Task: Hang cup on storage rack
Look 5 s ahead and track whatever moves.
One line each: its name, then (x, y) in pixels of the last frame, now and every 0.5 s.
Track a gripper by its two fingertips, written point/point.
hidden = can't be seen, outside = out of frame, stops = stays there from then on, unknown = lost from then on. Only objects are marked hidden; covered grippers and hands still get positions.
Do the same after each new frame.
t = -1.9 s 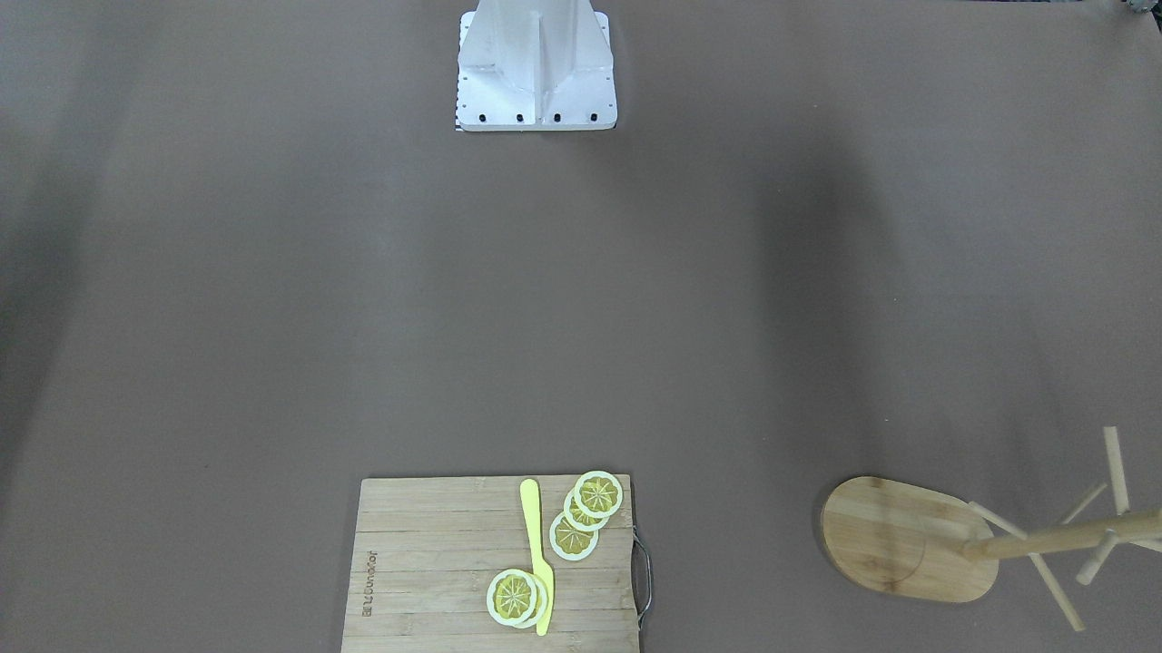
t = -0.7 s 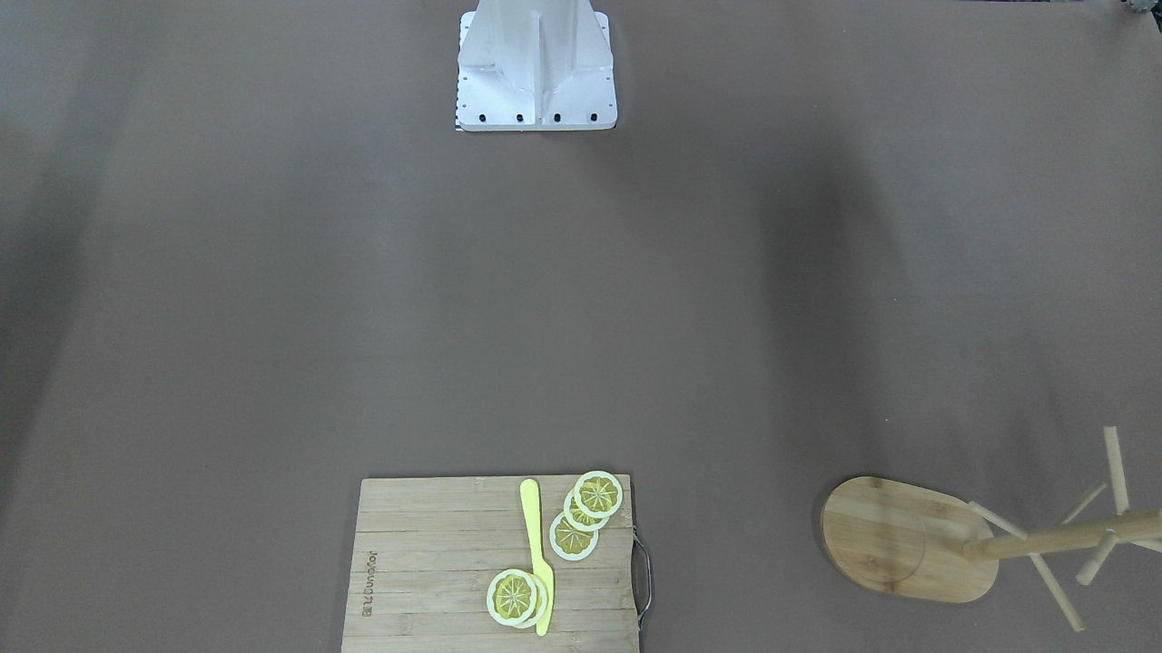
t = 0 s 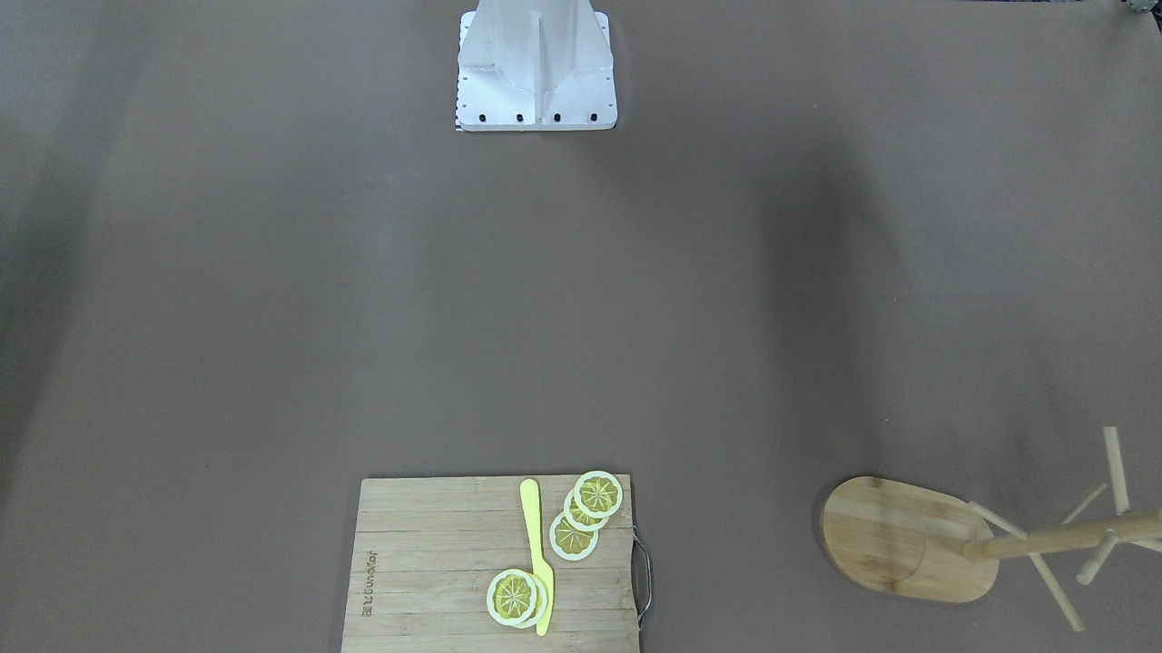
blue mug: hidden hidden hidden (100, 412) (225, 380) (374, 343) (469, 326) (518, 324) (555, 322) stops
robot's right gripper: outside outside outside (14, 417)/(10, 417) (205, 357)/(202, 356) (367, 322)/(365, 320) (455, 279)/(453, 277) (505, 287)/(503, 285) (532, 298)/(530, 296) stops

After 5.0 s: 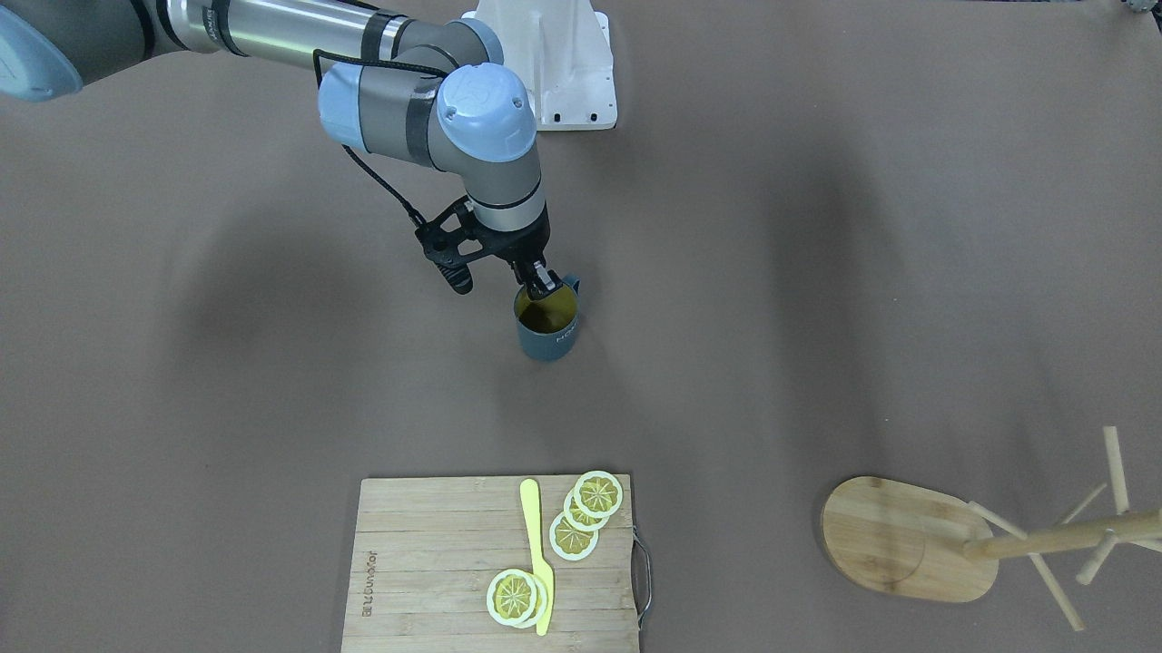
robot's left gripper: outside outside (1132, 259)/(1059, 238) (915, 279)/(850, 238) (788, 307)/(731, 261) (679, 294)/(624, 252) (632, 273)/(578, 239) (605, 269)/(554, 237) (591, 286)/(541, 256) (599, 300)/(550, 272) (591, 304)/(558, 285)
robot's right gripper: (532, 295)/(525, 287) (545, 297)/(508, 253) (456, 312)/(415, 265) (349, 340)/(305, 296) (295, 355)/(246, 313) (220, 389)/(169, 347) (197, 401)/(145, 358) stops

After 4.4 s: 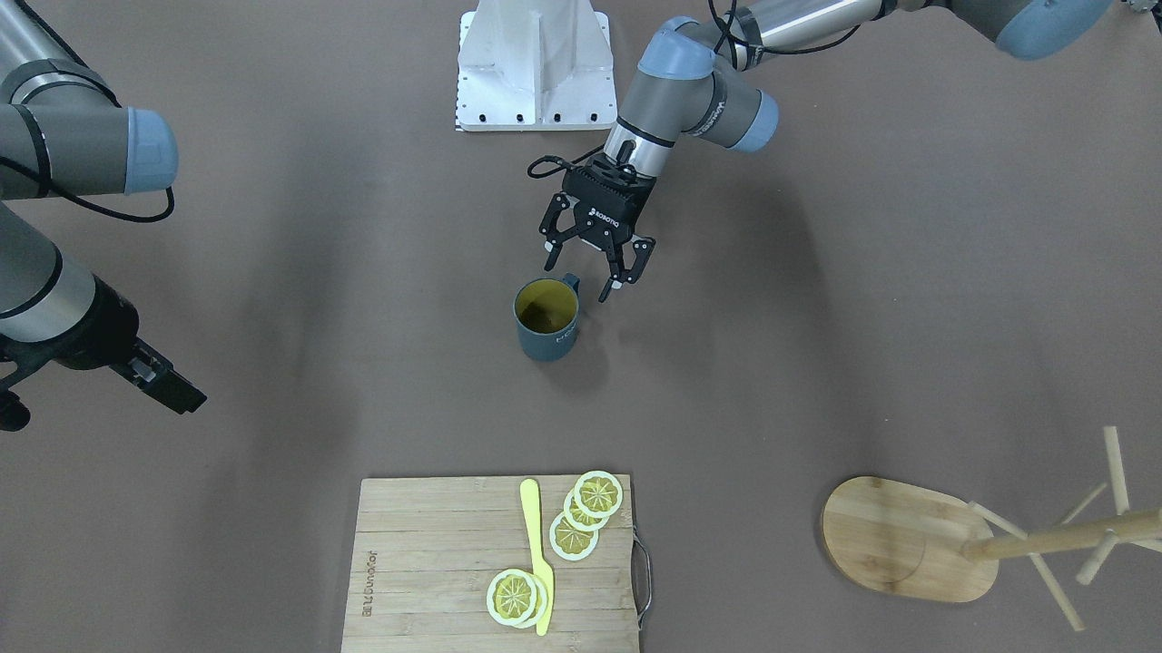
blue mug: (548, 317) (548, 317) (548, 317) (548, 320) (584, 344) (649, 386) (713, 428) (777, 465) (844, 502) (908, 536) (941, 547)
robot's left gripper: (599, 299)/(550, 270) (592, 304)/(558, 285) (578, 302)/(555, 288) (574, 303)/(556, 292) (569, 311)/(556, 303) (620, 342)/(606, 333) (706, 387)/(691, 383) (756, 417)/(746, 417) (805, 459)/(804, 460) (864, 483)/(873, 484) (922, 505)/(941, 508)
robot's right gripper: (199, 403)/(146, 360) (199, 404)/(147, 360) (200, 403)/(148, 360) (199, 404)/(147, 360) (198, 405)/(146, 361) (203, 404)/(150, 362) (213, 405)/(159, 363) (222, 405)/(167, 364) (232, 404)/(175, 364) (248, 400)/(191, 360) (252, 401)/(195, 361)

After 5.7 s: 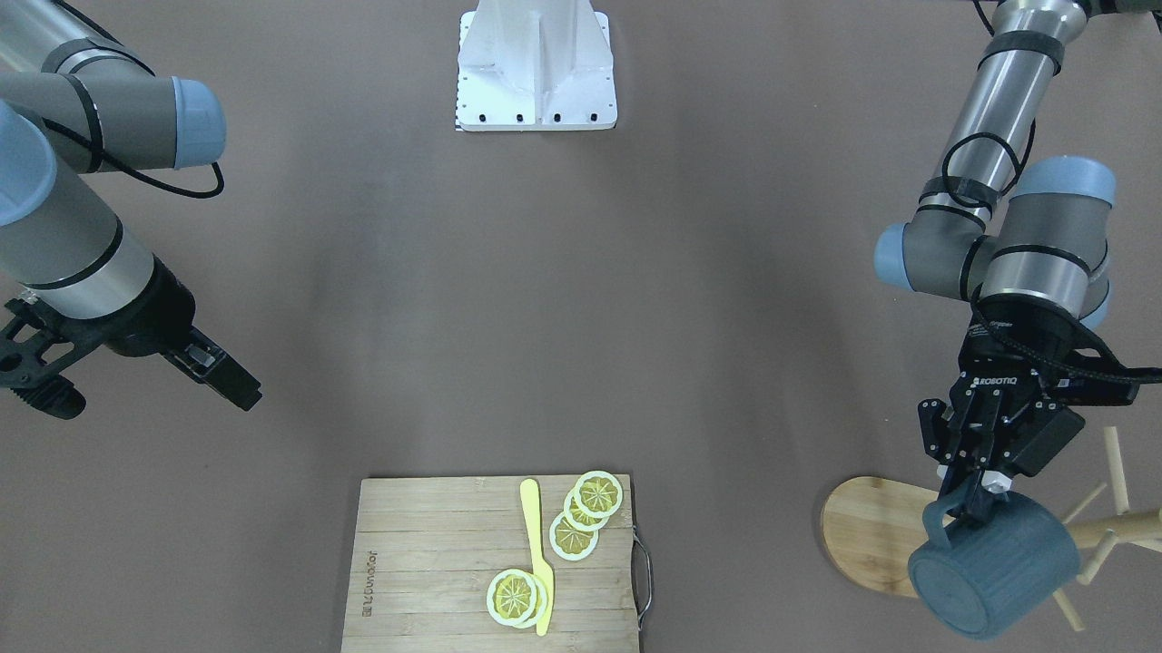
blue mug: (991, 562) (1008, 565) (1024, 567) (1038, 571) (1037, 586) (1063, 592) (1076, 591) (1078, 584) (1076, 576) stops
robot's left gripper: (948, 515)/(969, 519) (959, 504)/(980, 508) (979, 514)/(1001, 517) (993, 528)/(1015, 531) (990, 545)/(1013, 549) (1011, 557)/(1035, 562) (1029, 563)/(1053, 568) (1033, 544)/(1056, 548) (1029, 534)/(1052, 538) (1028, 530)/(1051, 534) (1032, 524)/(1055, 528)

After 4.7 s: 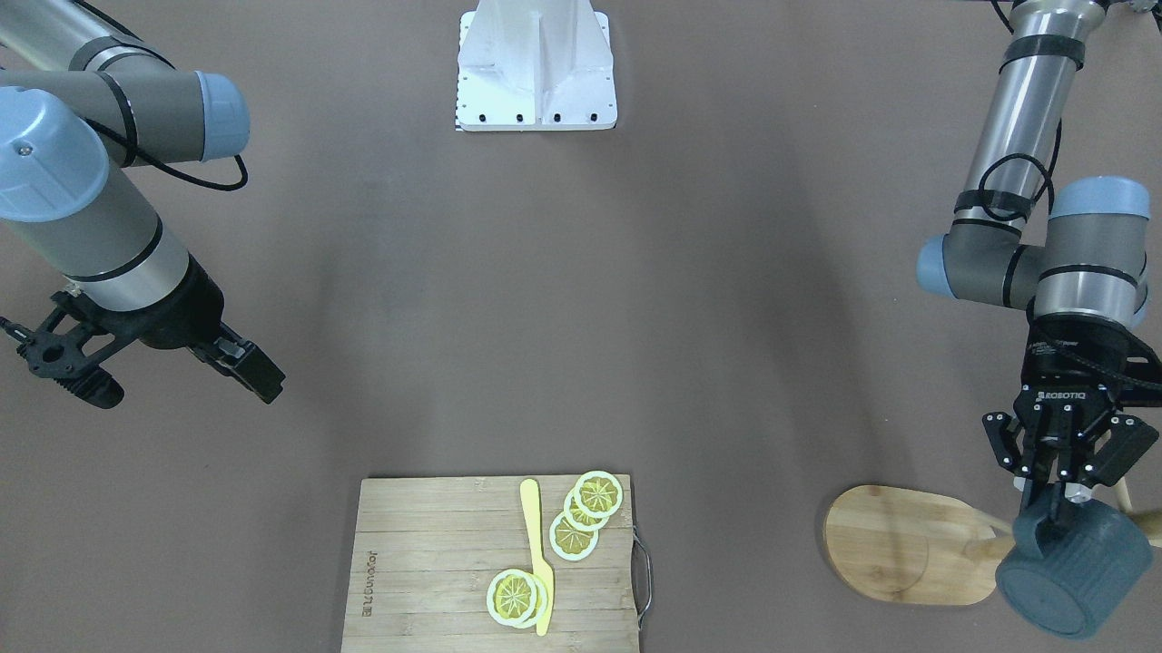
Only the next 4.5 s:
robot's left gripper: (1031, 526)/(1054, 530) (1028, 524)/(1055, 529) (995, 505)/(1085, 520) (992, 451)/(1099, 462) (1084, 369)/outside outside outside outside outside outside
robot's right gripper: (274, 396)/(214, 359) (273, 396)/(214, 359) (273, 396)/(214, 359) (273, 396)/(214, 359) (275, 394)/(216, 357) (267, 392)/(208, 356) (249, 395)/(189, 360) (207, 403)/(142, 371) (156, 420)/(84, 392) (34, 454)/outside

